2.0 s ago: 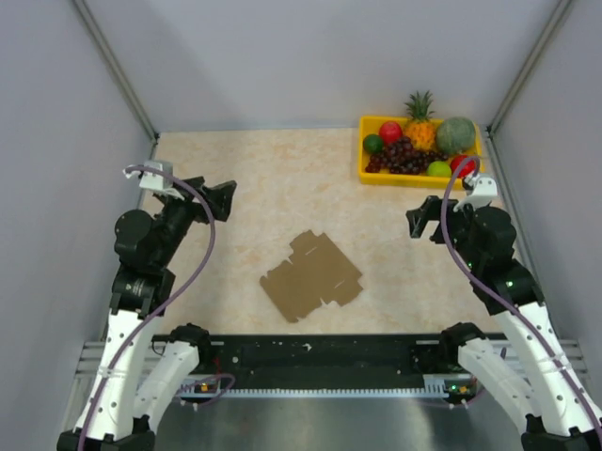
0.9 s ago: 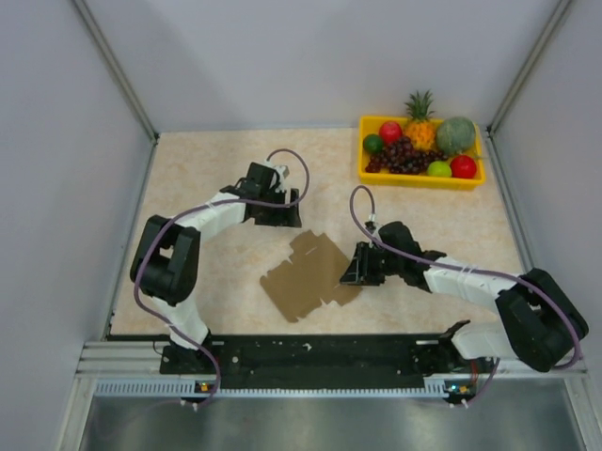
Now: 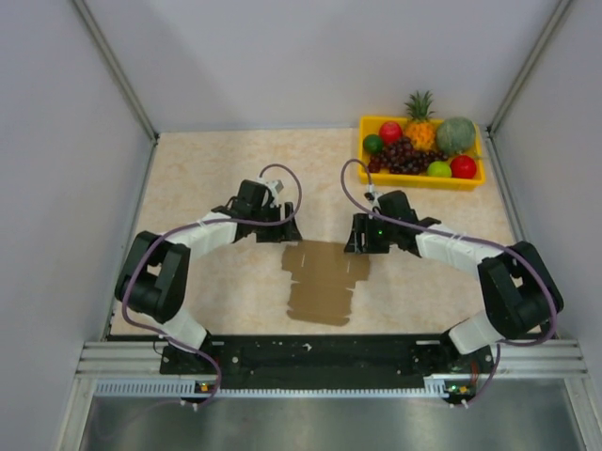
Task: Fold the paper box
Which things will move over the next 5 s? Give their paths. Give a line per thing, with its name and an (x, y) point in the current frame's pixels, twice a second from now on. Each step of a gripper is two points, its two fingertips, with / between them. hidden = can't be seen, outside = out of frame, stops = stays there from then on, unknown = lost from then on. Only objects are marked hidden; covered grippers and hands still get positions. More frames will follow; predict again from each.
robot's left gripper: (282, 240)/(301, 238) (296, 238)/(311, 235) (297, 237)/(313, 235) (298, 240)/(314, 237) (301, 245)/(313, 242) (313, 247)/(323, 245) (282, 256)/(303, 254) (285, 283)/(302, 277) (295, 284)/(311, 278) (306, 277)/(321, 272) (301, 271)/(322, 265)
robot's right gripper: (346, 250)/(360, 250) (338, 260)/(338, 260) stops

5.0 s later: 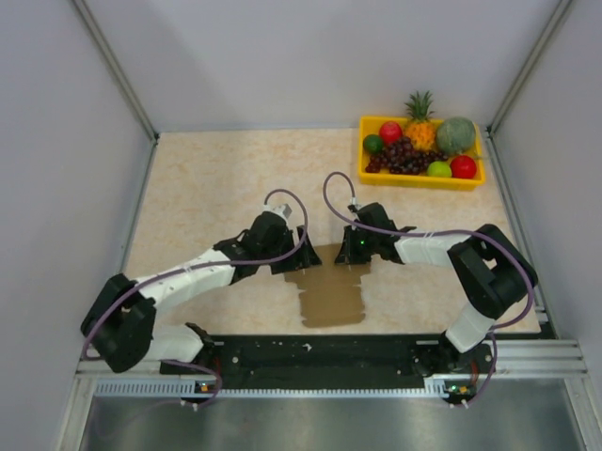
brown cardboard box blank: (329, 283) (328, 285) (326, 284) (322, 281) (317, 277) (319, 273) (319, 269) (319, 265) (317, 266) (316, 265) (316, 259)
robot's left gripper: (297, 266)/(319, 261) (272, 265)/(284, 259) (284, 270)/(292, 265) (289, 263)/(289, 263) (287, 243)/(287, 243) (293, 238)/(293, 238) (290, 232)/(296, 236) (300, 214)/(310, 221) (307, 208)/(320, 216) (320, 216)/(326, 220) (322, 224)/(329, 229)
robot's right gripper: (336, 262)/(336, 262) (335, 265)/(335, 265) (335, 265)/(335, 265) (336, 269)/(336, 269) (327, 216)/(337, 210) (325, 240)/(330, 234) (322, 252)/(322, 252) (321, 249)/(321, 249) (320, 248)/(320, 248) (319, 248)/(319, 248) (321, 241)/(321, 241)

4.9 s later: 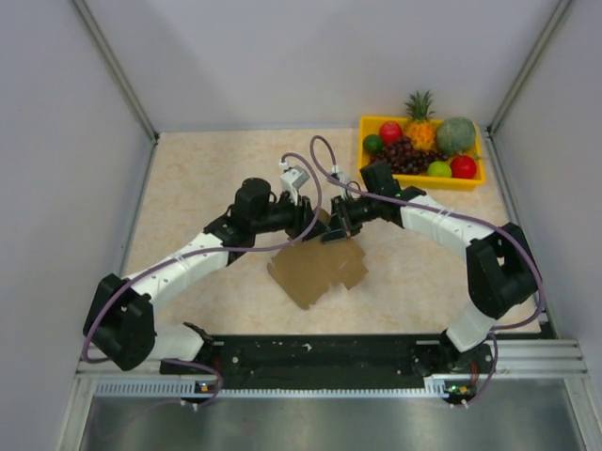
robot's left gripper: (323, 224)/(329, 228) (282, 229)/(296, 234) (290, 244)/(301, 247) (296, 246)/(305, 249) (268, 237)/(286, 239) (279, 257)/(289, 260) (283, 253)/(291, 258) (295, 260)/(295, 260) (298, 260)/(298, 260) (300, 259)/(300, 259) (296, 254)/(301, 252)
robot's right gripper: (321, 241)/(321, 241) (320, 245)/(320, 245) (319, 246)/(319, 246) (320, 247)/(320, 247) (319, 246)/(319, 246) (322, 245)/(322, 245) (322, 248)/(322, 248) (318, 242)/(318, 242) (326, 248)/(328, 247) (334, 251)/(334, 250) (344, 248)/(344, 248)

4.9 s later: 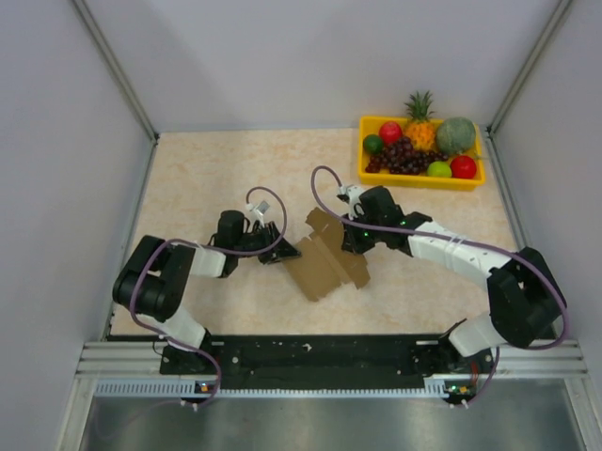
brown cardboard box blank: (326, 256) (329, 262) (329, 263) (329, 263) (329, 263) (329, 263) (330, 263) (330, 263) (331, 266) stops
robot's left gripper: (297, 255)/(301, 253) (281, 244)/(290, 242) (307, 238)/(312, 237) (316, 223)/(320, 218) (317, 230)/(321, 222) (320, 220)/(323, 212) (319, 224)/(322, 215) (321, 222)/(321, 222) stops

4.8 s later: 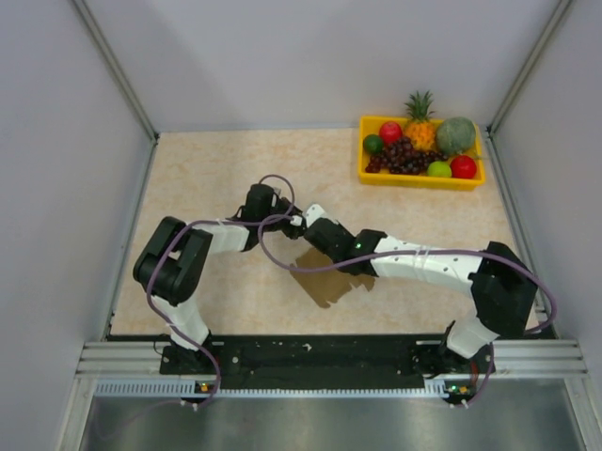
brown cardboard box blank: (331, 268) (328, 268) (324, 269) (321, 270) (319, 272) stops
robot's left gripper: (323, 223)/(323, 223) (321, 232)/(322, 230) (306, 237)/(309, 228) (296, 208)/(300, 204) (307, 229)/(310, 227) (313, 234)/(316, 232) (311, 239)/(314, 237) (309, 236)/(312, 233) (305, 245)/(309, 242) (298, 245)/(301, 244) (296, 253)/(298, 250)
robot's right gripper: (345, 243)/(345, 243) (338, 246)/(338, 246) (338, 245)/(338, 245) (336, 246)/(336, 246) (335, 247)/(335, 247) (332, 248)/(332, 248) stops

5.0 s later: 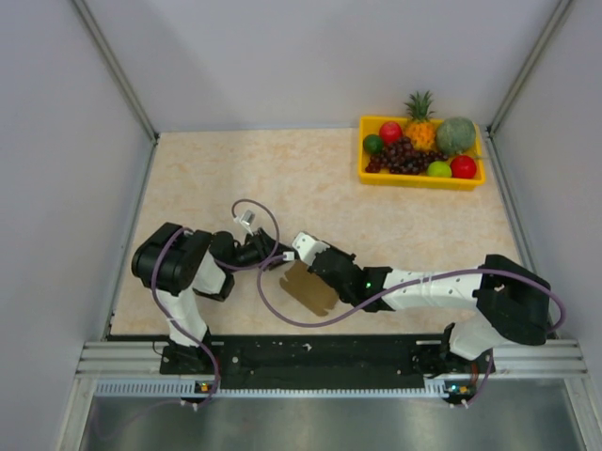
robot's left gripper: (296, 254)/(298, 250) (283, 235)/(285, 234) (291, 238)/(296, 236) (293, 248)/(299, 247) (296, 249)/(305, 251) (296, 247)/(307, 251) (296, 251)/(306, 254) (294, 250)/(302, 252) (297, 249)/(305, 251) (298, 247)/(306, 250) (297, 253)/(305, 256)

